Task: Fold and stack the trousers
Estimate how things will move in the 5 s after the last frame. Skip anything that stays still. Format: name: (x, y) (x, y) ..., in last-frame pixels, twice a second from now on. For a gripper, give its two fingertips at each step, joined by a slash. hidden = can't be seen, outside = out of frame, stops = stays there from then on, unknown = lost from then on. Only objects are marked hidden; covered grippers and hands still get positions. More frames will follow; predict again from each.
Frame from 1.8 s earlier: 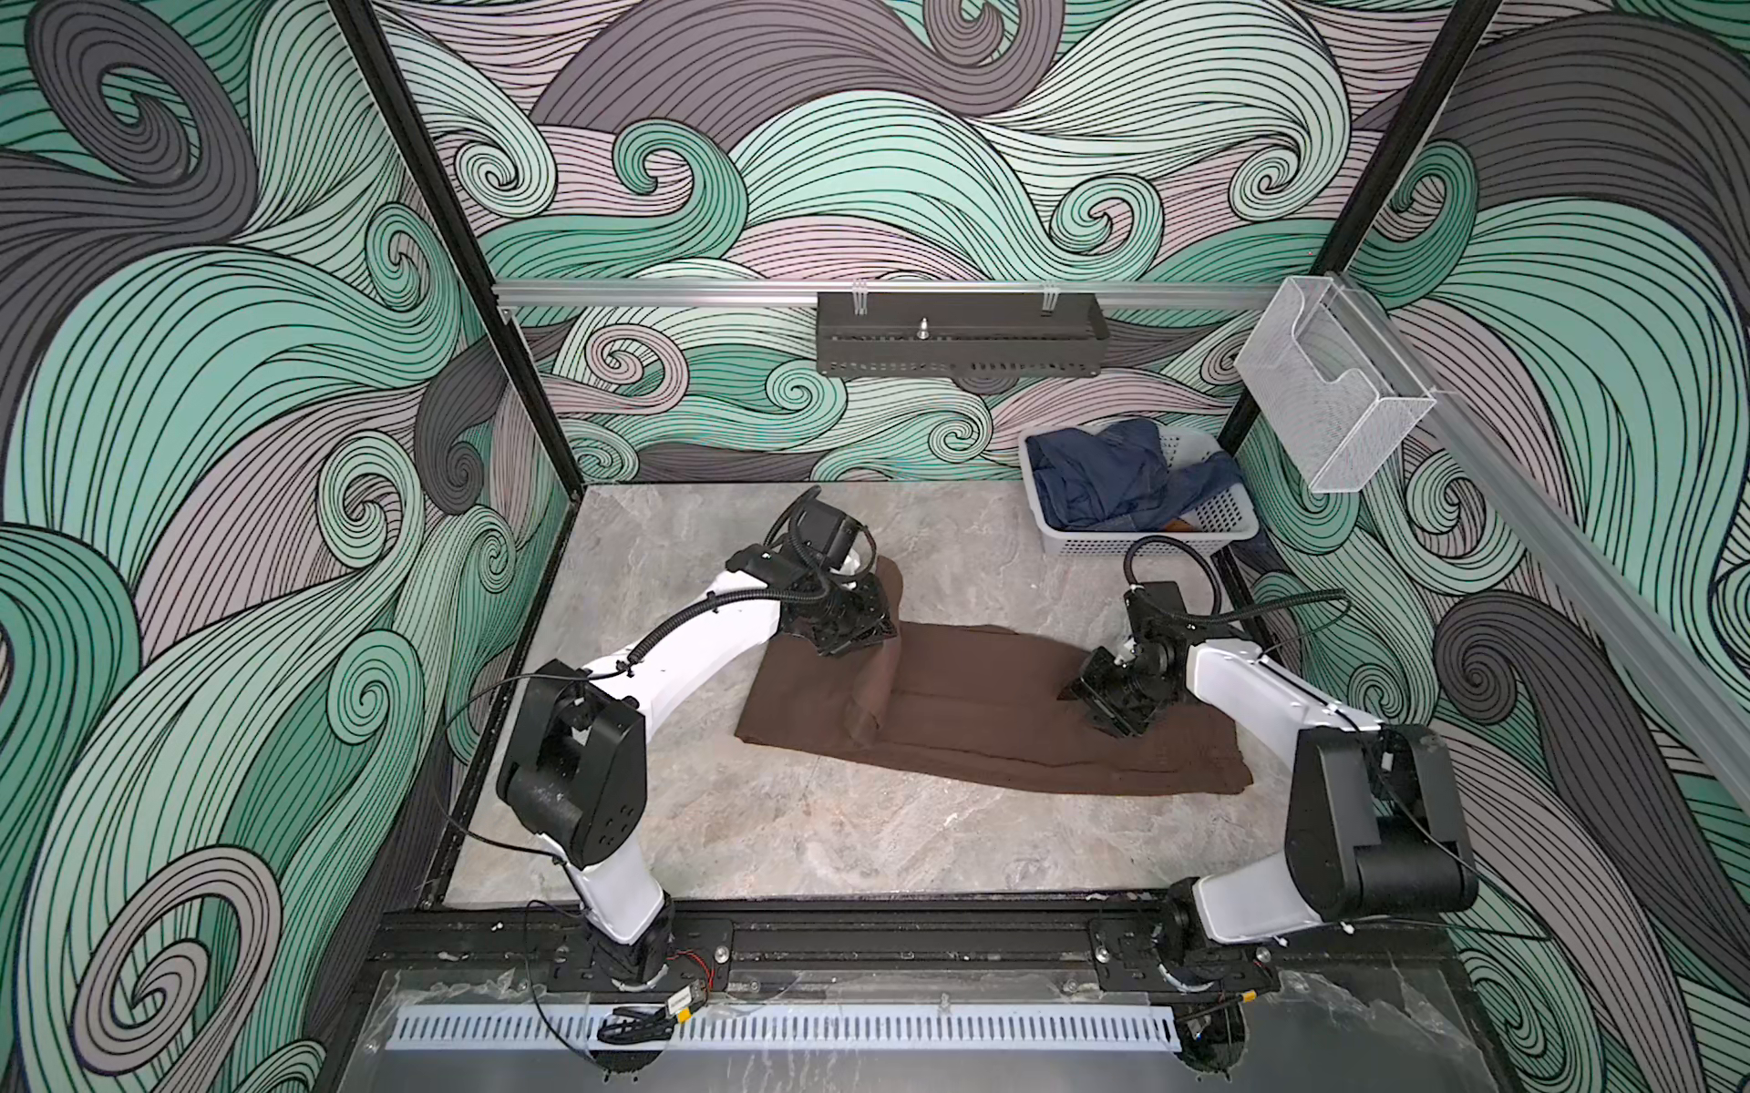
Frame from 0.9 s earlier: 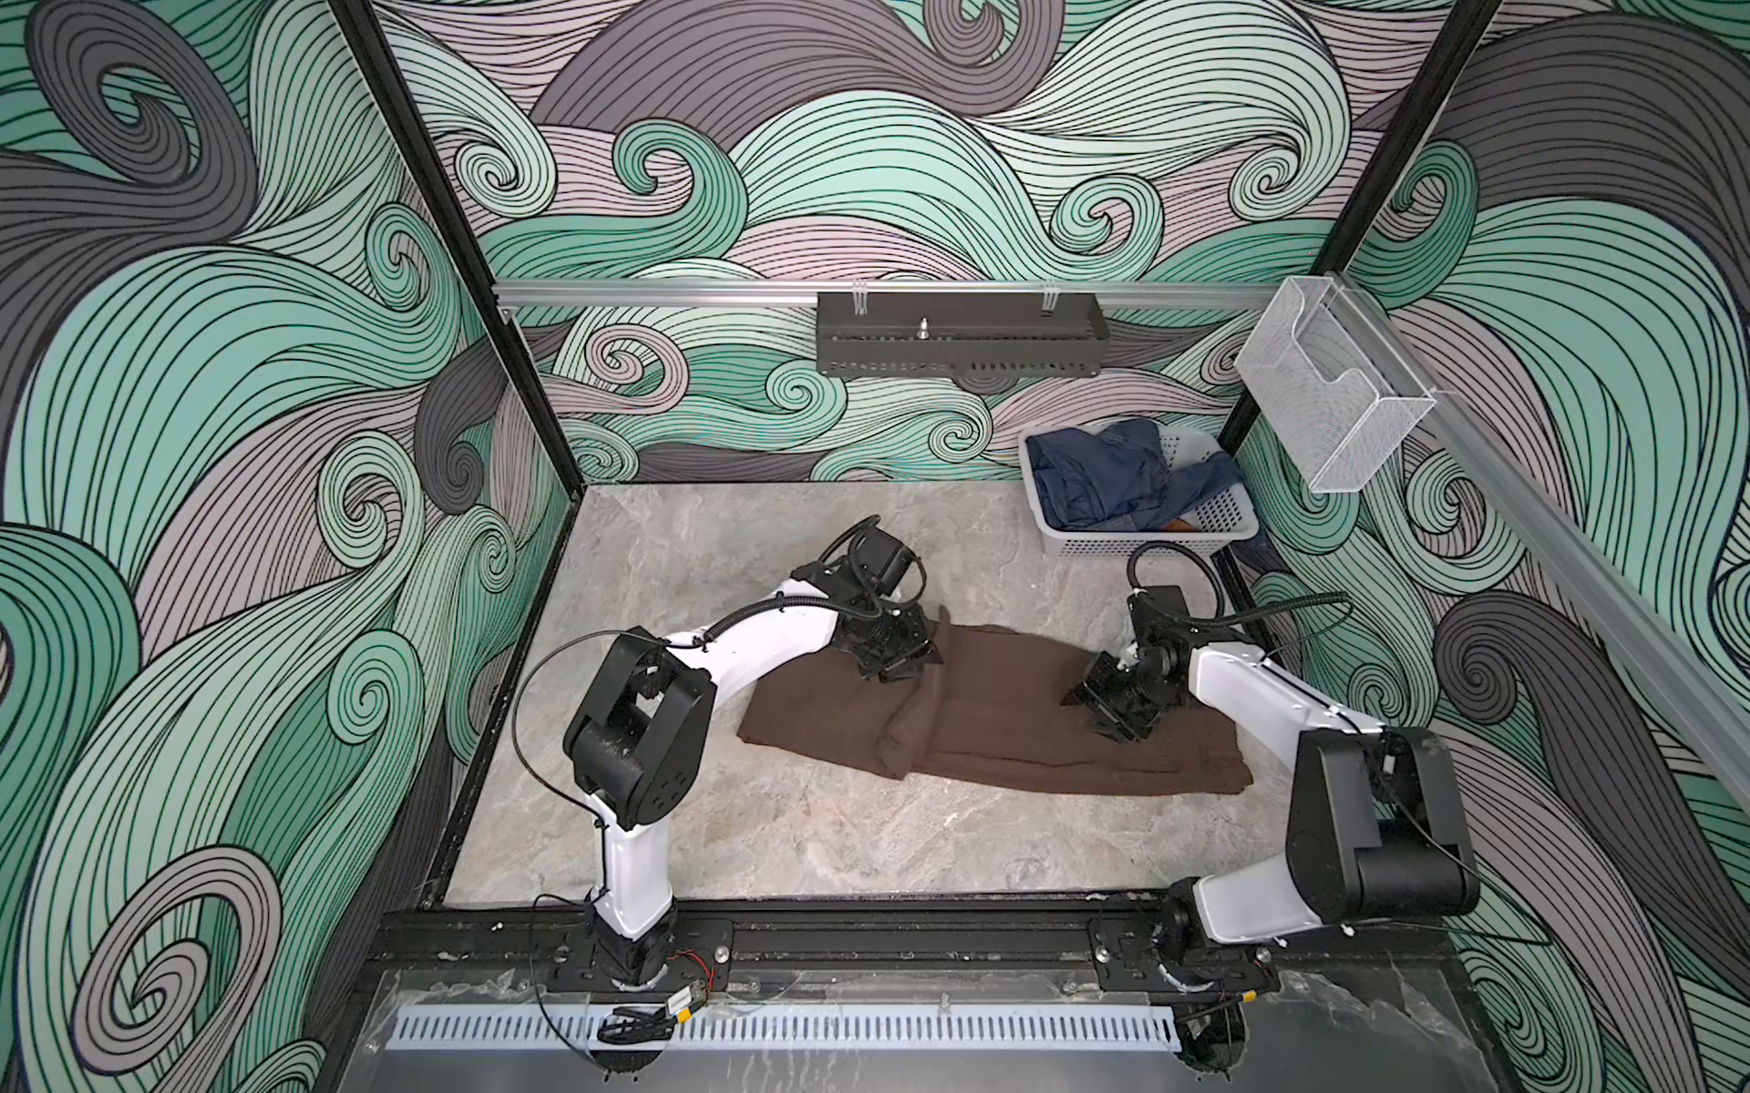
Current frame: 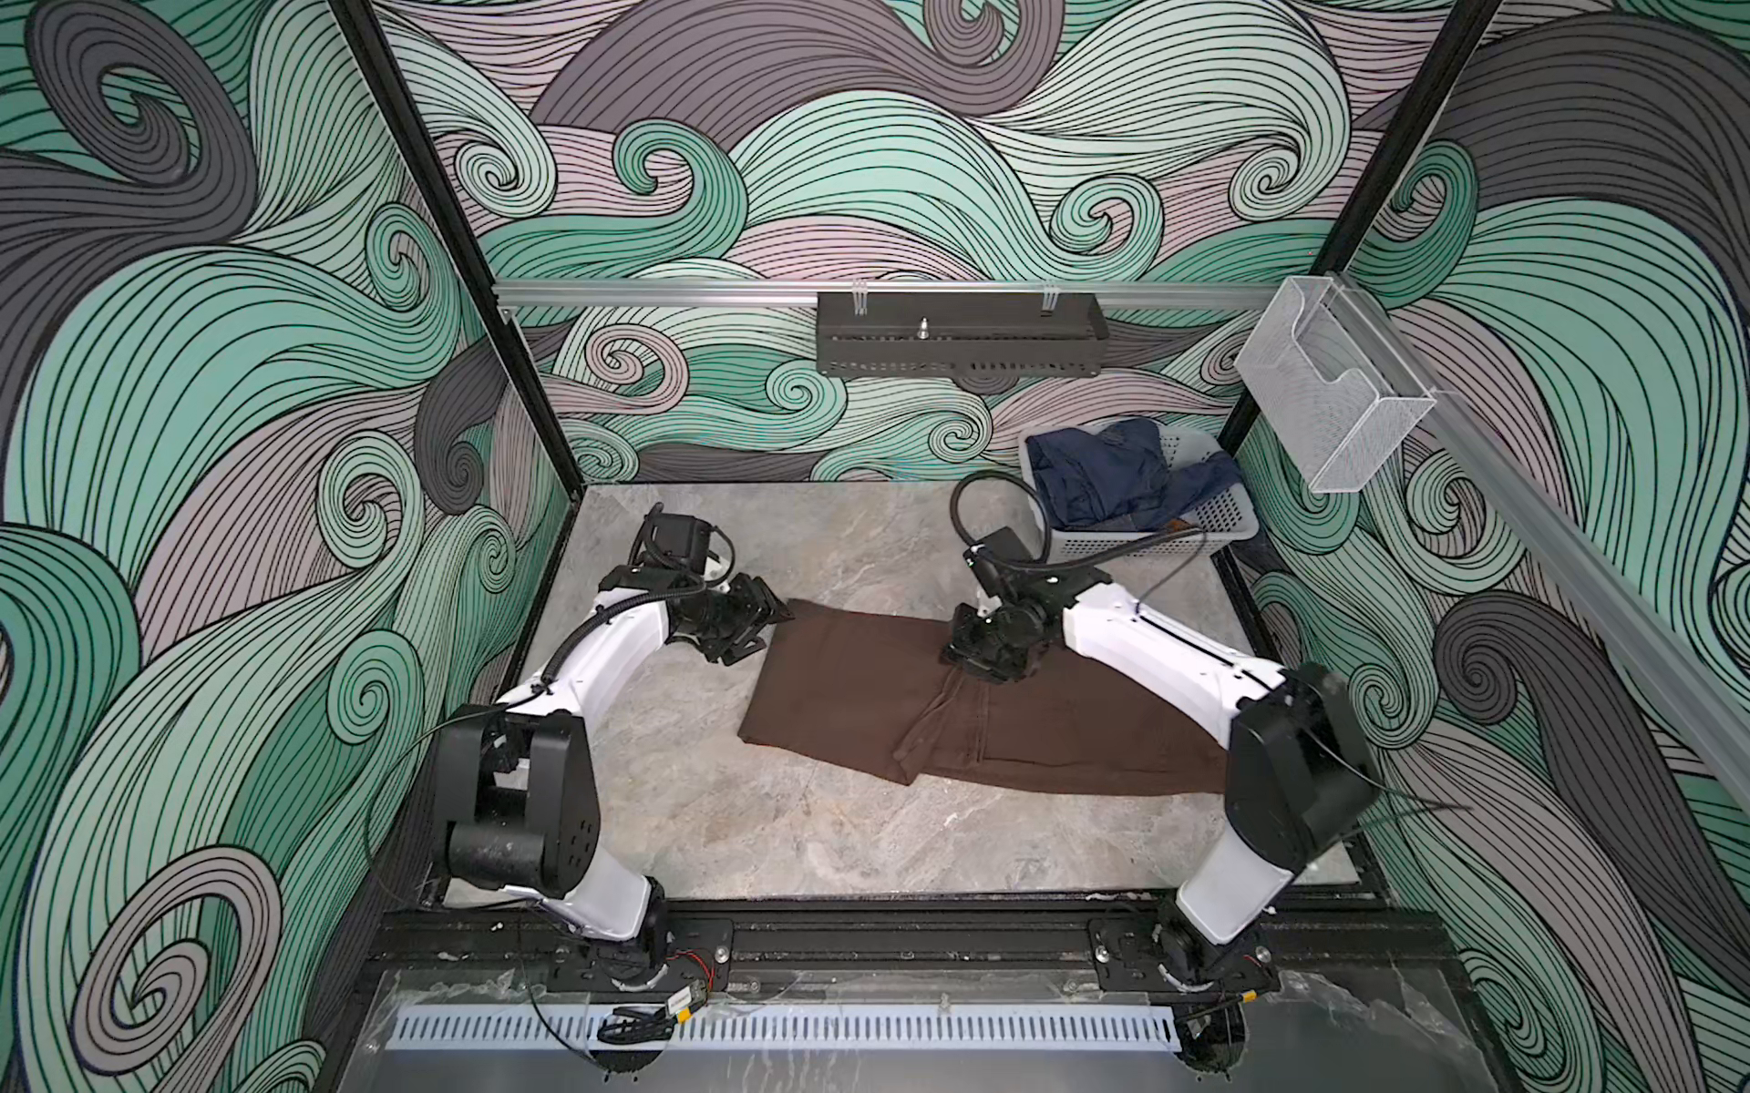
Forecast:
brown trousers: (979, 702) (979, 702) (979, 702) (979, 702) (979, 702) (979, 702) (979, 702) (962, 701) (876, 695) (824, 692) (815, 687)
left gripper: (763, 645)/(790, 615) (733, 656)/(763, 623) (713, 654)/(740, 621) (715, 656)/(744, 625) (734, 656)/(766, 633) (742, 658)/(771, 642) (760, 667)/(783, 655) (757, 667)/(773, 658) (689, 655)/(703, 643) (645, 647)/(658, 633) (648, 632)/(660, 620)
right gripper: (941, 659)/(976, 672) (891, 686)/(919, 700) (954, 702)/(982, 717) (995, 679)/(1029, 699) (1048, 675)/(1086, 698) (1084, 677)/(1121, 707) (1080, 683)/(1118, 713) (1081, 683)/(1118, 714) (1085, 681)/(1118, 716) (1061, 689)/(1094, 718) (1047, 698)/(1075, 723)

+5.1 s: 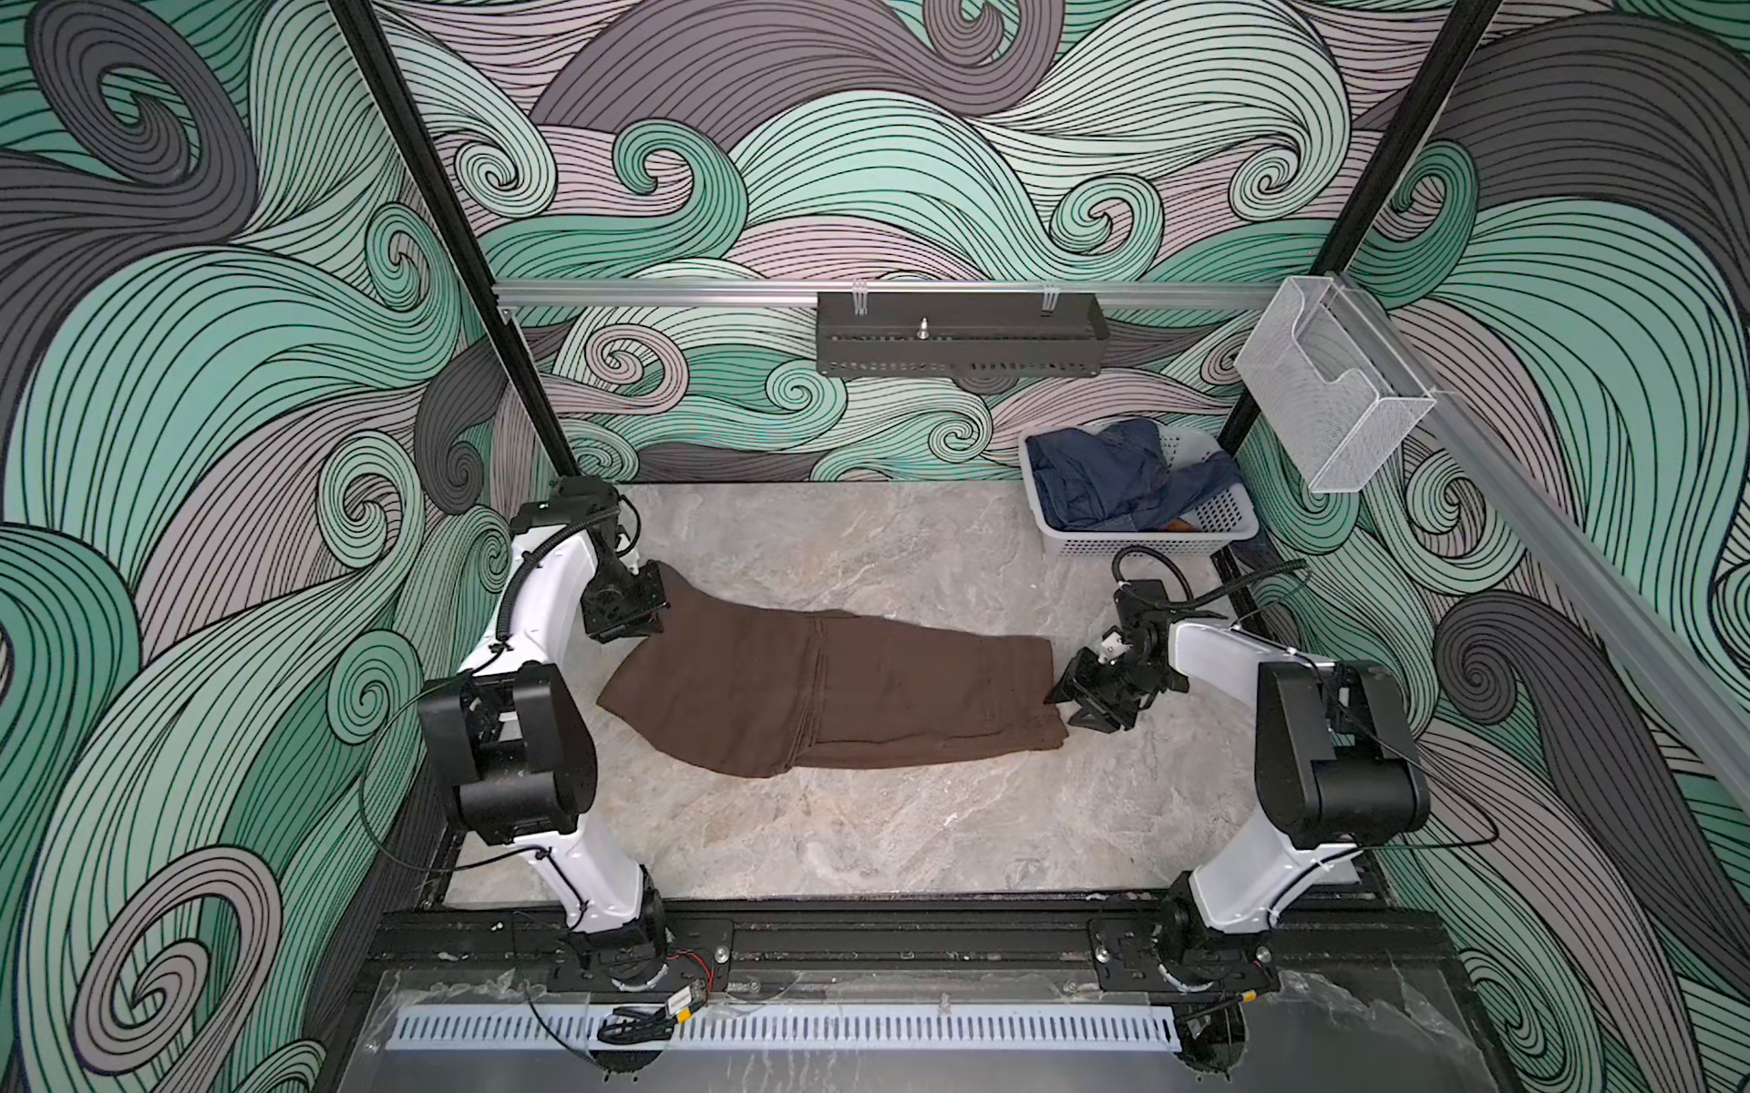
brown trousers: (815, 686) (865, 686) (889, 691) (902, 691) (905, 691) (906, 690) (909, 687) stops
left gripper: (651, 628)/(662, 618) (760, 628)/(771, 618) (875, 642)/(886, 631) (935, 637)/(946, 626) (971, 648)/(982, 637) (984, 648)/(995, 637) (996, 652)/(1007, 641) (997, 645)/(1009, 634) (937, 657)/(959, 642) (834, 689)/(870, 667) (814, 706)/(850, 681)
right gripper: (1045, 700)/(1072, 724) (1040, 704)/(1065, 720) (1028, 705)/(1053, 719) (1020, 708)/(1045, 721) (1017, 708)/(1039, 721) (1012, 709)/(1035, 721) (1009, 710)/(1034, 722) (1019, 692)/(1049, 710) (1019, 673)/(1054, 696) (998, 680)/(1031, 700) (996, 691)/(1032, 712)

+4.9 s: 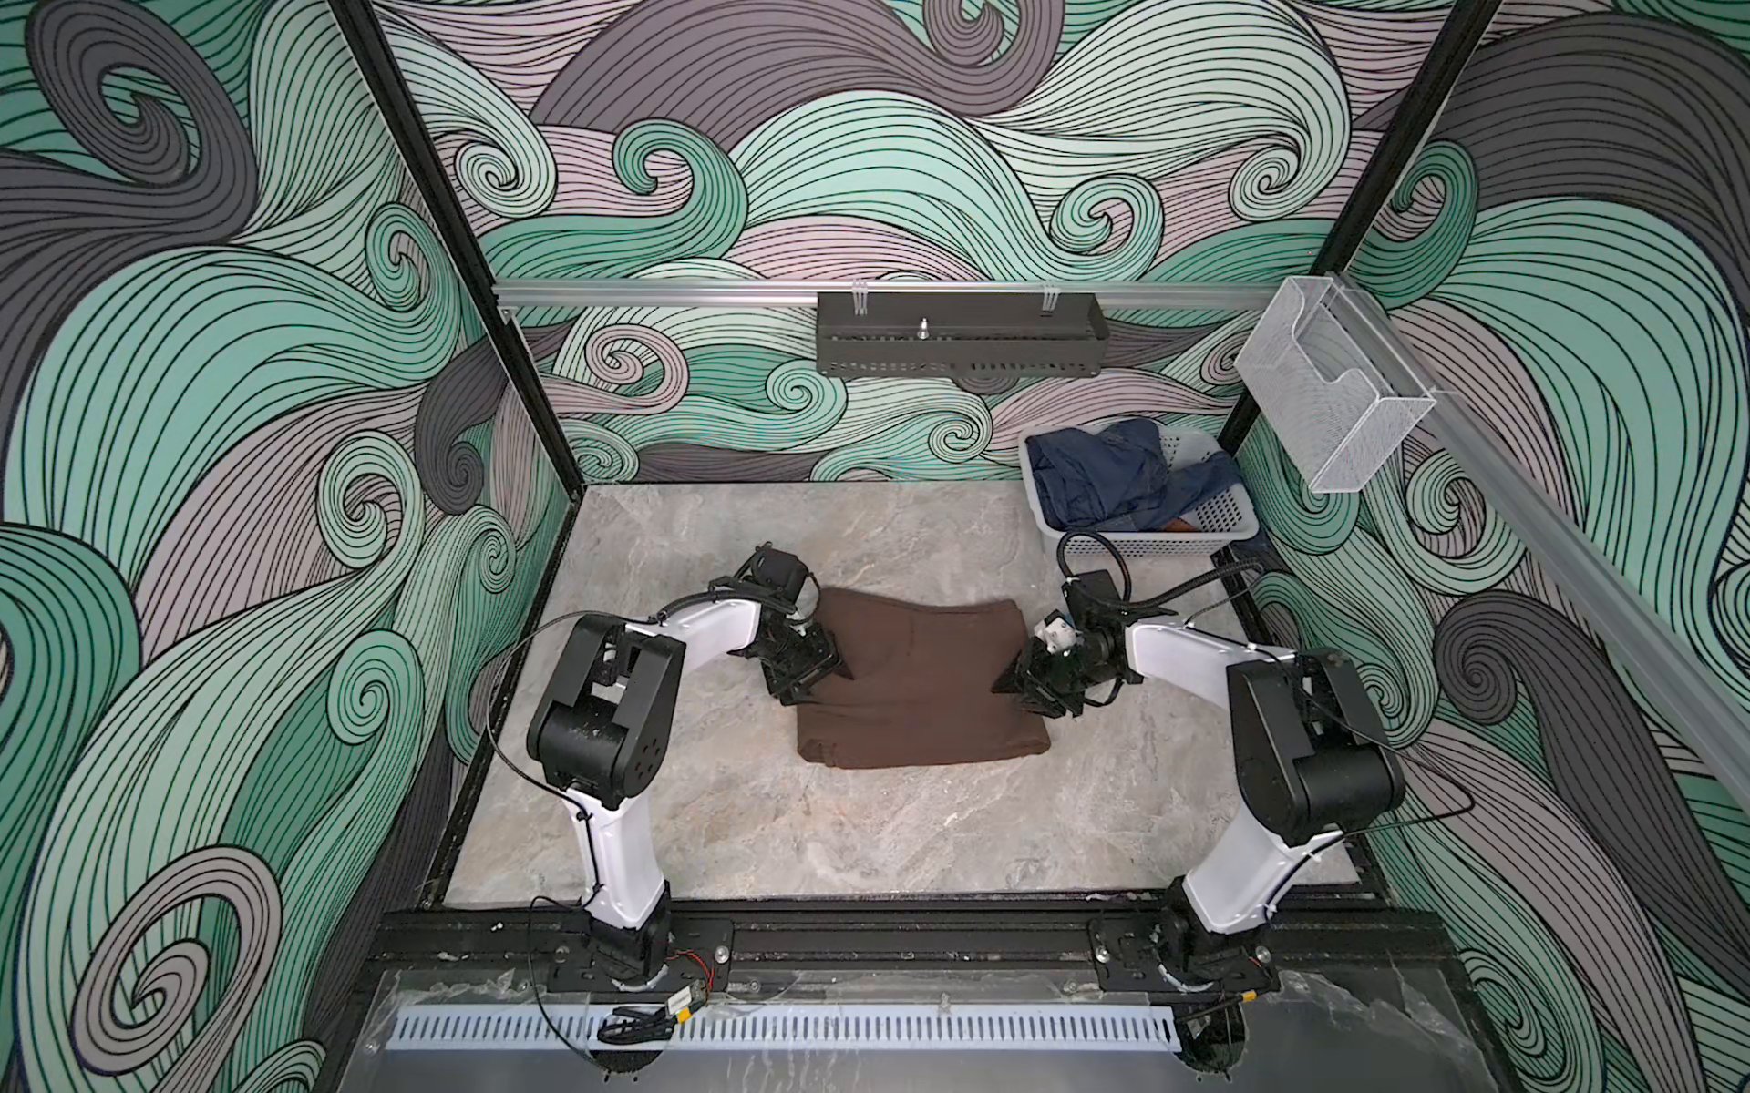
brown trousers: (919, 683) (919, 683) (916, 689) (872, 686) (872, 686) (872, 686) (829, 654) (761, 606) (705, 561) (670, 537) (664, 533)
left gripper: (815, 702)/(850, 678) (809, 719)/(848, 694) (812, 741)/(837, 724) (749, 721)/(785, 694) (856, 678)/(859, 645) (905, 719)/(908, 689) (862, 678)/(862, 654) (785, 621)/(785, 600) (729, 579)/(727, 557) (695, 551)/(694, 530) (689, 535)/(691, 506)
right gripper: (990, 689)/(1028, 710) (1020, 702)/(1050, 719) (1014, 730)/(1042, 743) (974, 719)/(1001, 732) (995, 656)/(1003, 680) (1036, 691)/(1050, 719) (1034, 691)/(1048, 719) (1025, 678)/(1041, 703) (1012, 673)/(1030, 693) (1005, 674)/(1024, 691) (1021, 662)/(1035, 686)

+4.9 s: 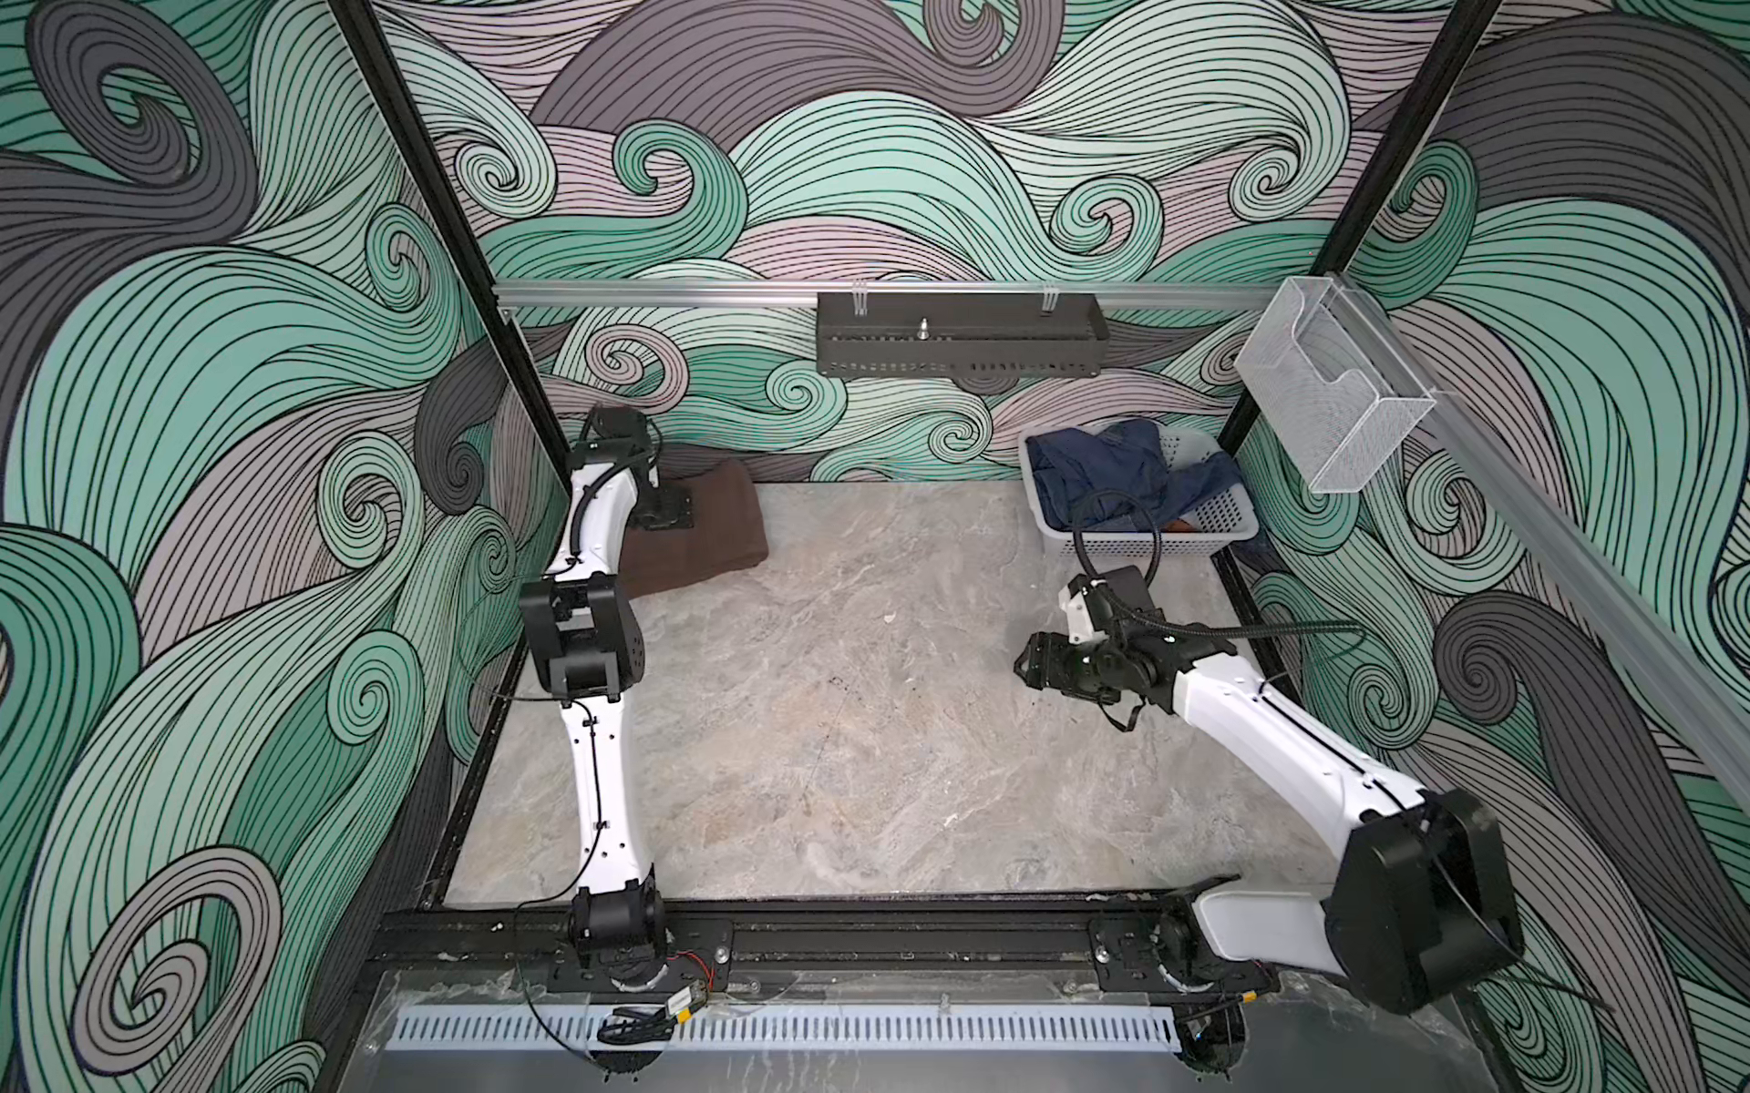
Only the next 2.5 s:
left gripper: (686, 525)/(689, 497) (710, 603)/(702, 563) (705, 659)/(686, 618) (686, 681)/(676, 649) (693, 682)/(683, 646) (697, 683)/(689, 645)
right gripper: (1014, 664)/(1031, 686) (1066, 650)/(1065, 688) (1116, 620)/(1097, 669) (1130, 639)/(1110, 684) (1110, 630)/(1096, 673) (1099, 626)/(1088, 667)

